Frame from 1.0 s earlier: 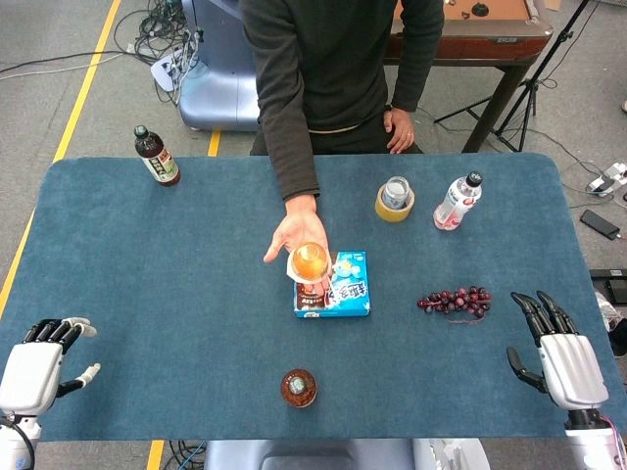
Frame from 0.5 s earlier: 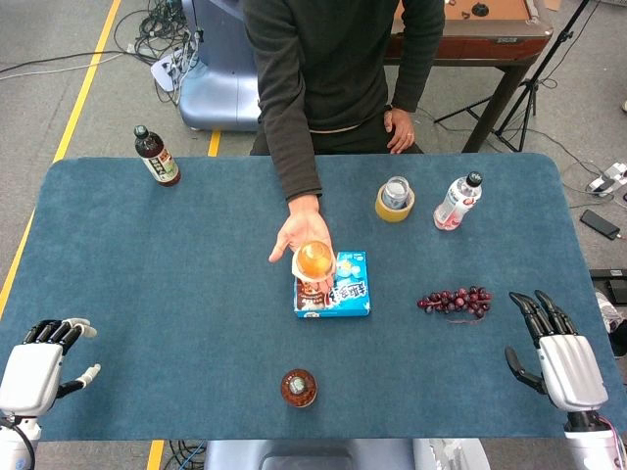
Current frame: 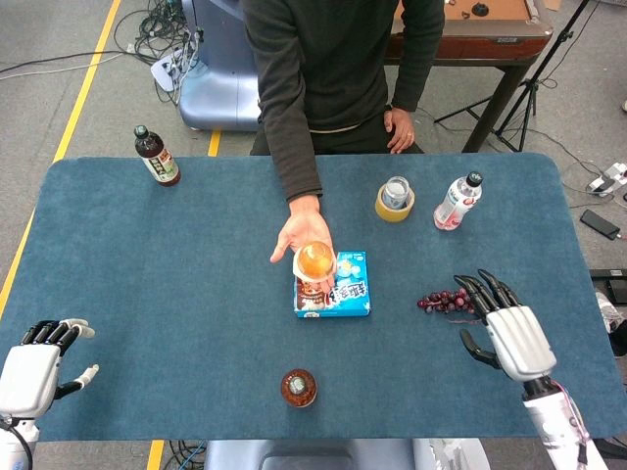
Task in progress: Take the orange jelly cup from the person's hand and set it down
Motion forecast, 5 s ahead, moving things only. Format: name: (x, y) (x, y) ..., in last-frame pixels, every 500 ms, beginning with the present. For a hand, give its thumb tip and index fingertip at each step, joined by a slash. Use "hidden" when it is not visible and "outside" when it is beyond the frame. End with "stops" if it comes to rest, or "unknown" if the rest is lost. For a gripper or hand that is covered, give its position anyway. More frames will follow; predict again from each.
orange jelly cup: (315, 262) (314, 262) (313, 261) (313, 261) (313, 261) (313, 261) (308, 258) (326, 250) (370, 258) (391, 271) (391, 282)
left robot hand: (96, 367)/(92, 335) (93, 368)/(88, 335) (93, 369)/(89, 336) (91, 370)/(86, 337) (88, 370)/(83, 338) (86, 371)/(81, 339) (83, 372)/(77, 340) (82, 371)/(76, 339) (86, 372)/(81, 339) (89, 372)/(84, 340) (92, 371)/(88, 339)
right robot hand: (462, 331)/(455, 277) (395, 302)/(380, 246) (351, 287)/(333, 235) (328, 282)/(308, 232) (318, 280)/(298, 237) (315, 272)/(300, 241) (310, 268)/(296, 237) (330, 261)/(317, 228) (374, 268)/(362, 237) (395, 280)/(383, 250) (397, 292)/(384, 255)

